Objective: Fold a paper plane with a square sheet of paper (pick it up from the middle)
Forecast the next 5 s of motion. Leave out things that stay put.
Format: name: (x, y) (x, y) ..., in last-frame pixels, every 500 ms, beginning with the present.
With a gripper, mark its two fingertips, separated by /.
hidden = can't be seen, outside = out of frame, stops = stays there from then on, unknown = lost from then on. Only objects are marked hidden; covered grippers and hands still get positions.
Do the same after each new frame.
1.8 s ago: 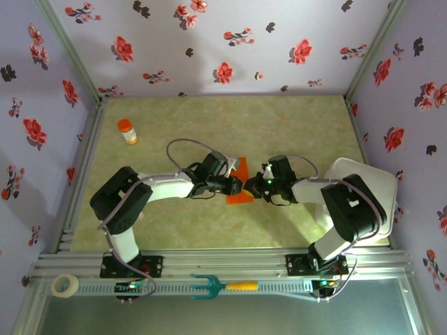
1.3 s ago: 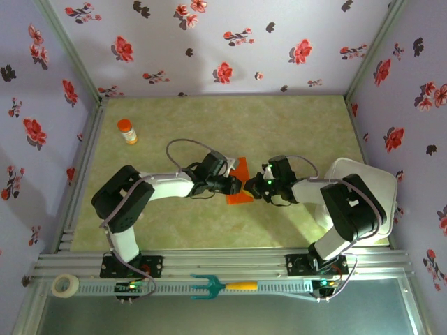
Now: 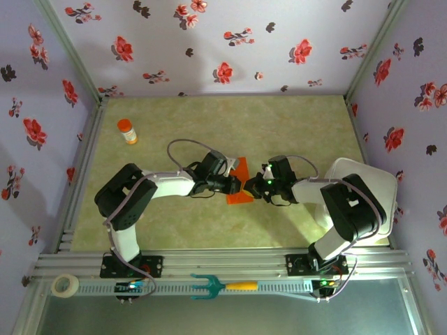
robot's right gripper: (243, 189)/(243, 190) (245, 194)/(246, 194) (250, 196)/(250, 196) (251, 196)/(251, 196) (251, 196)/(252, 196) (252, 197)/(253, 197) (249, 193)/(250, 194) (250, 197)/(251, 197) stops

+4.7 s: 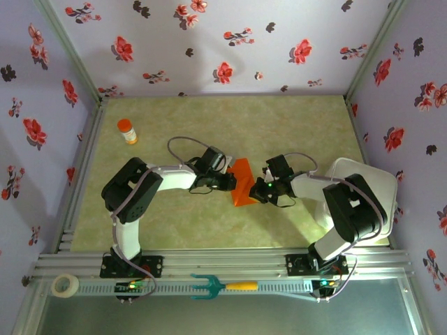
robot's right gripper: (250, 197)/(251, 197) (250, 197)/(251, 197) (250, 197)/(251, 197) (249, 190)/(250, 190) (242, 182)/(242, 182) (244, 187)/(244, 187) (248, 181)/(248, 181) (251, 182)/(252, 183) (255, 179)/(255, 180) (257, 177)/(258, 177) (253, 174)/(253, 174)

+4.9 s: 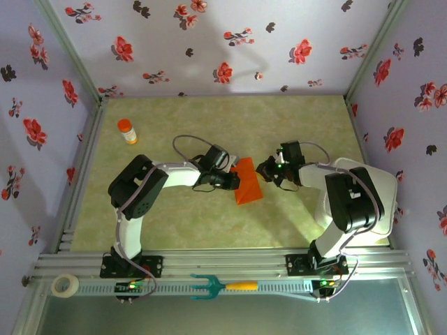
robot's left gripper: (239, 186)/(239, 186) (239, 186)/(239, 186) (239, 186)/(239, 186) (239, 186)/(239, 186) (235, 184)/(239, 184) (238, 183)/(240, 183) (243, 193)/(245, 193) (245, 194)/(246, 194) (245, 195)/(245, 195) (242, 199)/(242, 199) (235, 205)/(236, 205)
robot's right gripper: (256, 172)/(257, 173) (246, 182)/(247, 182) (247, 188)/(248, 188) stops

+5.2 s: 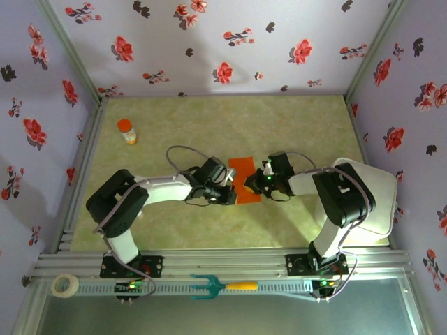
robot's left gripper: (236, 201)/(236, 201) (242, 192)/(243, 192) (239, 197)/(239, 197) (239, 197)/(239, 197) (239, 197)/(239, 197) (239, 197)/(239, 197) (239, 197)/(239, 197) (239, 196)/(239, 196) (239, 197)/(239, 197) (244, 188)/(244, 188) (244, 193)/(244, 193)
robot's right gripper: (245, 186)/(245, 186) (245, 186)/(245, 186) (247, 185)/(247, 186) (243, 191)/(243, 191) (252, 183)/(252, 184) (255, 177)/(255, 178) (250, 180)/(250, 181) (256, 170)/(256, 171) (250, 181)/(250, 181) stops

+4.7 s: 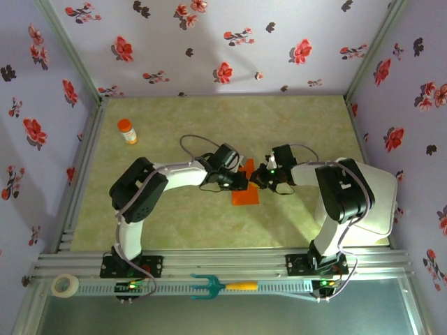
robot's left gripper: (247, 188)/(247, 188) (244, 193)/(244, 193) (240, 198)/(242, 198) (235, 204)/(236, 204) (236, 189)/(237, 189) (238, 191)/(238, 191) (238, 192)/(238, 192) (238, 192)/(238, 192) (238, 193)/(238, 193) (238, 193)/(238, 193) (230, 183)/(235, 183)
robot's right gripper: (250, 182)/(250, 182) (250, 182)/(250, 182) (250, 182)/(250, 182) (250, 182)/(250, 182) (250, 175)/(254, 179) (253, 191)/(258, 195) (252, 197)/(259, 202) (247, 191)/(254, 196) (249, 182)/(255, 187) (249, 180)/(252, 183) (253, 176)/(253, 176)

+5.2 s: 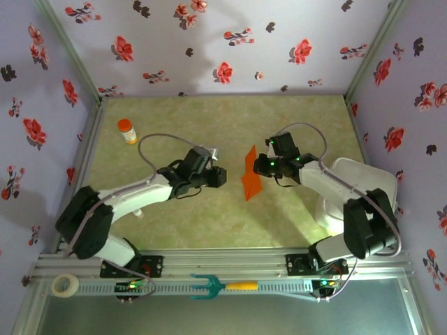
orange paper sheet: (252, 173) (269, 176) (250, 181) (240, 184) stops
robot's left gripper: (221, 175)/(226, 176) (196, 172)/(202, 172) (173, 171)/(180, 169) (171, 174)/(179, 173) (211, 177)/(215, 176) (218, 183)/(223, 181) (221, 187)/(226, 185) (225, 188)/(229, 186) (227, 188)/(231, 186) stops
robot's right gripper: (255, 168)/(255, 168) (269, 167)/(269, 167) (246, 175)/(246, 175) (228, 179)/(236, 178) (250, 178)/(251, 178) (247, 183)/(248, 184) stops

